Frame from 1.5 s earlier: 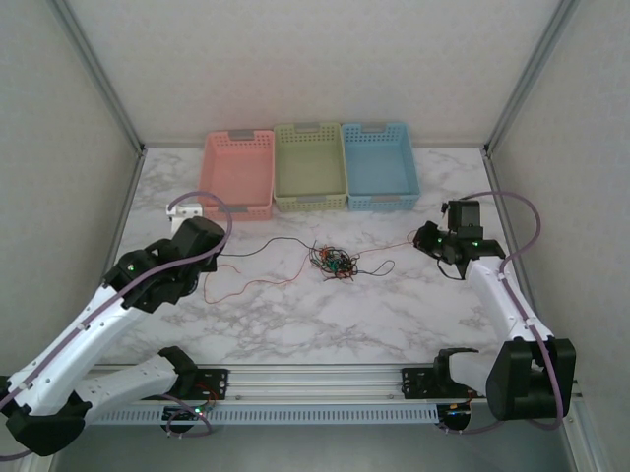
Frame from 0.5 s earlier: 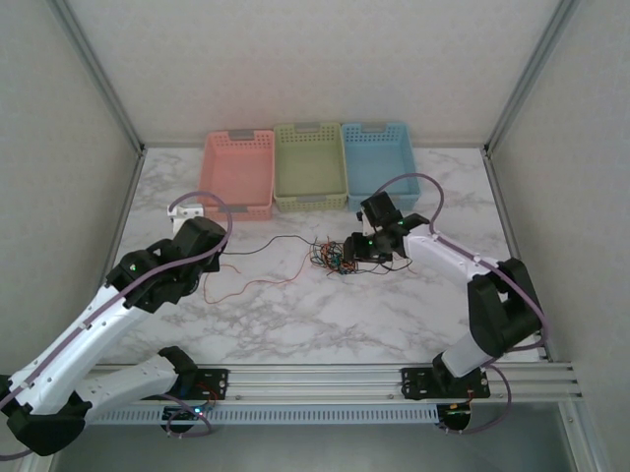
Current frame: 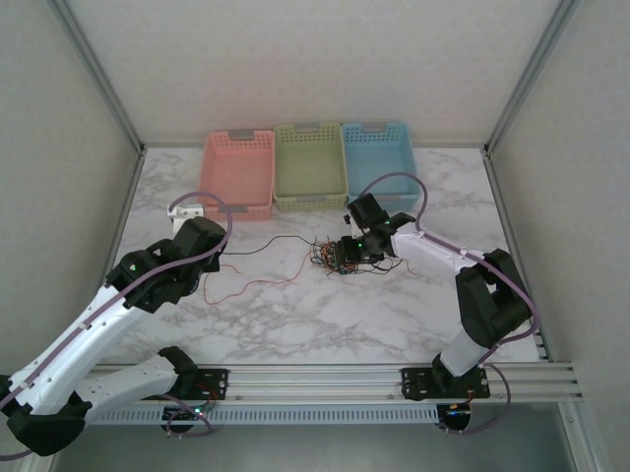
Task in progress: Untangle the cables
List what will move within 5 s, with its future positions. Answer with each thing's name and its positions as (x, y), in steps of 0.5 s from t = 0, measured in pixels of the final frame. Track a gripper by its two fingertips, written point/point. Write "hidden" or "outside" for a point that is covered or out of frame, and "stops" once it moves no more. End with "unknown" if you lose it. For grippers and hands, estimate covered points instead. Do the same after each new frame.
black cable: (283, 239) (283, 239) (283, 239) (283, 239) (283, 239) (283, 239) (283, 241) (278, 252) (253, 260) (257, 247) (259, 243)
black cable: (338, 260) (338, 260) (338, 260) (338, 260) (338, 260) (338, 260) (338, 260) (338, 264) (310, 273) (302, 269) (302, 268)
black cable: (333, 258) (333, 258) (333, 258) (333, 258) (333, 258) (333, 258) (333, 258) (334, 265) (305, 275) (297, 270) (297, 269)
green cable: (333, 261) (333, 261) (333, 261) (333, 261) (333, 261) (333, 261) (333, 261) (331, 265) (305, 274) (299, 272) (299, 270)
orange cable: (258, 281) (258, 281) (258, 281) (258, 281) (258, 281) (258, 281) (258, 281) (255, 284) (238, 297) stops
orange cable: (360, 261) (360, 261) (360, 261) (360, 261) (360, 261) (360, 261) (360, 261) (358, 260) (330, 265) (322, 265) (322, 265)
left gripper: (218, 252)/(218, 254) (218, 252)/(218, 254) (218, 252)/(218, 254) (218, 252)/(218, 254) (219, 252)/(219, 254) (219, 252)/(219, 254) (216, 253)/(216, 255) (208, 252)/(208, 254) (185, 245)/(185, 247) (200, 249)/(200, 251) (206, 251)/(206, 253)
right gripper: (336, 250)/(338, 263) (339, 252)/(340, 261) (341, 254)/(342, 259) (344, 254)/(344, 258) (346, 252)/(347, 256) (348, 251)/(349, 255) (352, 248)/(353, 252) (363, 242)/(364, 246) (380, 231)/(380, 236) (334, 242)/(336, 253) (312, 248)/(317, 260)

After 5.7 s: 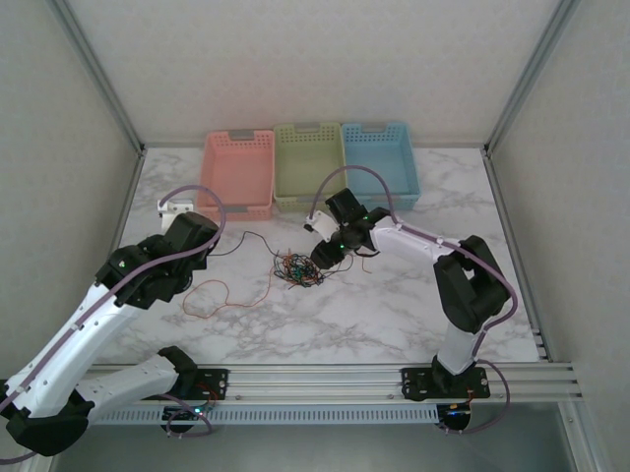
black cable: (259, 243) (259, 243) (259, 243) (259, 243) (260, 238) (266, 231) (270, 225) stops
black cable: (302, 268) (302, 268) (302, 268) (302, 267) (299, 264) (308, 251) (325, 231) (326, 232) (326, 232) (327, 234) (329, 236)
black cable: (298, 270) (298, 270) (298, 270) (299, 269) (296, 263) (306, 249) (323, 230) (324, 231) (324, 231) (325, 233) (327, 235)
green cable: (300, 271) (300, 271) (300, 271) (301, 270) (297, 263) (305, 248) (320, 229) (321, 230) stops
orange cable: (236, 297) (236, 297) (236, 297) (236, 297) (237, 291) (245, 281) (259, 265) stops
orange cable: (322, 265) (322, 265) (322, 265) (322, 265) (320, 262) (324, 250) (340, 237) stops
right gripper: (311, 260)/(321, 269) (307, 261)/(317, 270) (309, 264)/(319, 273) (312, 269)/(317, 273) (316, 265)/(319, 268) (331, 256)/(333, 259) (351, 236)/(352, 239) stops

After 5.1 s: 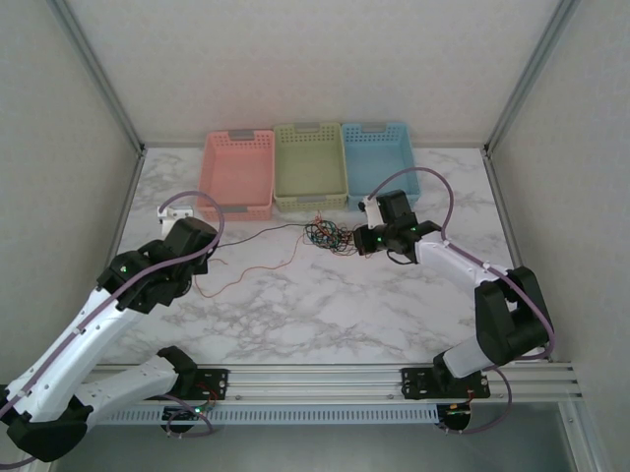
black cable: (273, 229) (278, 233) (232, 228) (210, 242) (236, 189) (238, 153) (246, 136) (233, 169) (239, 187) (243, 184) (237, 181)
black cable: (330, 237) (358, 234) (404, 230) (405, 231) (404, 232) (402, 232) (401, 232) (399, 232) stops
black cable: (328, 236) (357, 234) (404, 230) (405, 231) (404, 232) (402, 232) (401, 232) (399, 232) stops
green cable: (325, 234) (357, 233) (404, 230) (404, 231) (403, 232) (401, 232) (400, 232) (398, 232) stops
orange cable: (263, 266) (283, 267) (325, 256) (315, 252) stops
orange cable: (344, 240) (368, 233) (412, 230) (413, 232) (412, 233) (411, 233) (409, 233) (408, 233) stops
left gripper: (209, 246)/(209, 248) (202, 244)/(202, 246) (173, 234)/(173, 237) (177, 231)/(177, 234) (170, 136)/(170, 139) (192, 103)/(192, 105) (206, 83)/(206, 86) (221, 133)/(223, 134) (234, 174)/(237, 174) (239, 188)/(247, 185) (232, 172)/(244, 168)
right gripper: (354, 240)/(355, 243) (386, 237)/(386, 240) (423, 238)/(422, 241) (423, 240)/(422, 243) (422, 243)/(421, 246) (421, 243)/(420, 246) (419, 244)/(418, 247) (418, 244)/(417, 247) stops

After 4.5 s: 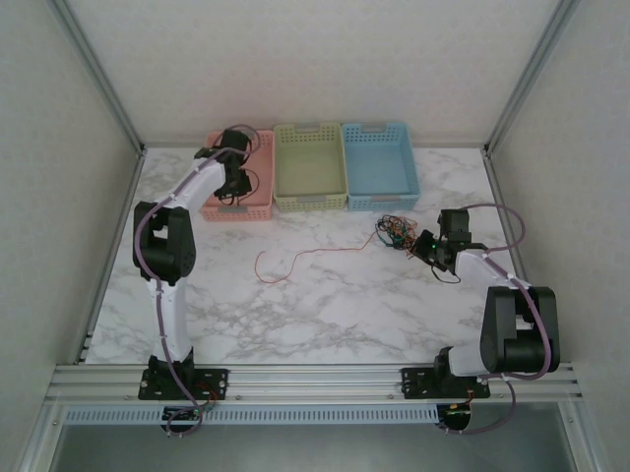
black cable: (396, 232) (395, 232) (376, 242) (358, 252) (340, 262) stops
black cable: (396, 232) (395, 232) (376, 246) (357, 259) (339, 272) stops
green cable: (395, 232) (394, 232) (375, 242) (356, 252) (338, 262) stops
orange cable: (318, 251) (318, 251) (310, 248) (303, 246) (295, 244) stops
orange cable: (405, 233) (404, 233) (384, 245) (364, 257) (345, 269) stops
left gripper: (239, 188)/(247, 185) (232, 172)/(244, 168) (263, 197)/(271, 199) (293, 222)/(297, 230) (324, 247)/(324, 261) (325, 247)/(325, 260) (326, 247)/(326, 260) (326, 248)/(326, 260) (336, 233)/(334, 247) (348, 231)/(341, 243) (348, 243)/(339, 252)
right gripper: (414, 244)/(413, 247) (413, 244)/(412, 247) (393, 247)/(393, 253) (373, 250)/(373, 260) (353, 254)/(353, 266) (345, 258)/(346, 270) (337, 263)/(339, 274) (342, 265)/(343, 270) (348, 265)/(348, 268) (351, 263)/(352, 267) (356, 261)/(357, 265)

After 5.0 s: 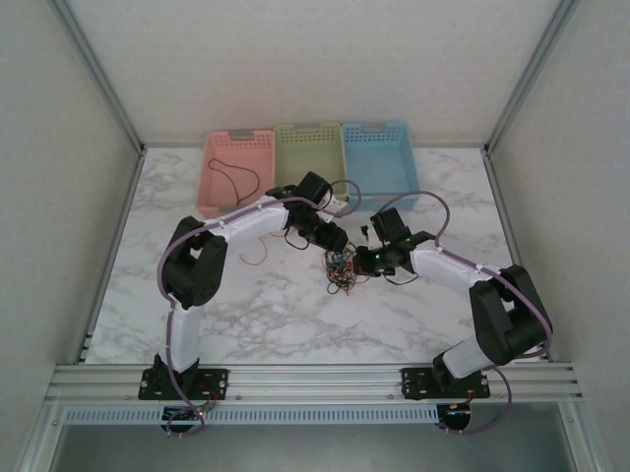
black cable: (341, 263) (341, 263) (341, 262) (307, 250) (274, 239) (254, 232) hidden (205, 184) (172, 177) (219, 146) (224, 165)
black cable: (341, 272) (341, 272) (341, 272) (329, 270) (318, 267) (320, 265) (341, 264) stops
green cable: (339, 263) (339, 263) (340, 263) (330, 261) (321, 259) (325, 258) (351, 260) stops
orange cable: (291, 244) (291, 244) (291, 244) (277, 253) (262, 262) (261, 269) (280, 271) stops
orange cable: (348, 270) (348, 270) (349, 270) (362, 266) (374, 261) (387, 257) (404, 255) (401, 252) (399, 251) stops
left gripper: (348, 243)/(339, 252) (345, 250)/(337, 257) (336, 251)/(334, 253) (273, 233)/(272, 235) (211, 215)/(210, 217) (152, 201)/(151, 203) (97, 192)/(97, 195) (156, 151)/(156, 154) (174, 125)/(173, 128) (195, 111)/(193, 113) (210, 118)/(211, 118)
right gripper: (356, 261)/(357, 265) (357, 262)/(358, 265) (359, 264)/(360, 267) (390, 262)/(391, 266) (421, 261)/(422, 264) (447, 261)/(447, 264) (465, 263)/(466, 265) (456, 258)/(456, 261) (452, 257)/(452, 260) (447, 257)/(447, 260) (446, 257)/(446, 260)

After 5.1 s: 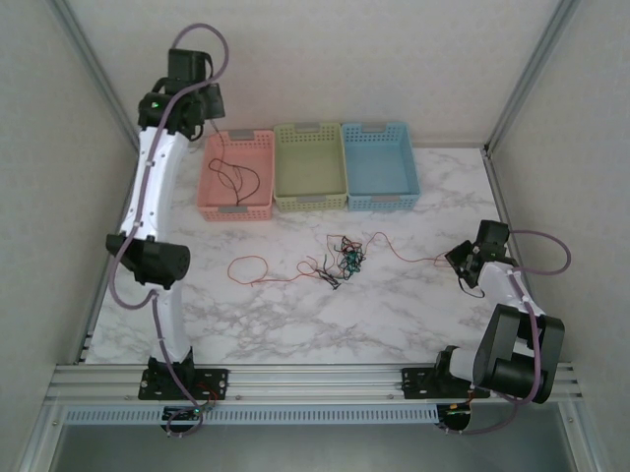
black cable: (225, 169) (231, 179) (237, 189) (238, 189) (238, 189) (238, 189) (238, 189) hidden (238, 189) stops
black cable: (341, 264) (341, 264) (341, 264) (341, 264) (341, 264) (340, 264) (338, 264) (297, 249) (261, 271) (232, 302) (244, 301)
green cable: (351, 260) (351, 260) (351, 260) (351, 260) (351, 260) (351, 260) (348, 257) (295, 242) (264, 268) (246, 306) (254, 313)
orange cable: (280, 271) (280, 271) (280, 271) (280, 271) (280, 271) (280, 271) (280, 271) (278, 267) (233, 254) (171, 229) (208, 232)
orange cable: (395, 252) (394, 252) (393, 253) (388, 255) (379, 255) (378, 254) (379, 249) (370, 248) (361, 263) (353, 281) (348, 264)
left gripper: (213, 119)/(215, 119) (220, 141)/(226, 139) (226, 162)/(237, 158) (242, 155)/(243, 168) (338, 238)/(334, 251) (358, 245)/(350, 253) (342, 241)/(340, 243) (257, 211)/(255, 213) (178, 182)/(178, 185) (107, 136)/(108, 139) (168, 157)/(168, 160)
right gripper: (446, 257)/(446, 260) (444, 257)/(444, 260) (443, 257)/(443, 260) (434, 256)/(434, 259) (415, 259)/(416, 262) (414, 260)/(415, 263) (415, 263)/(416, 265) (426, 263)/(427, 265) (436, 262)/(437, 265) (447, 258)/(448, 261) (430, 247)/(431, 250)

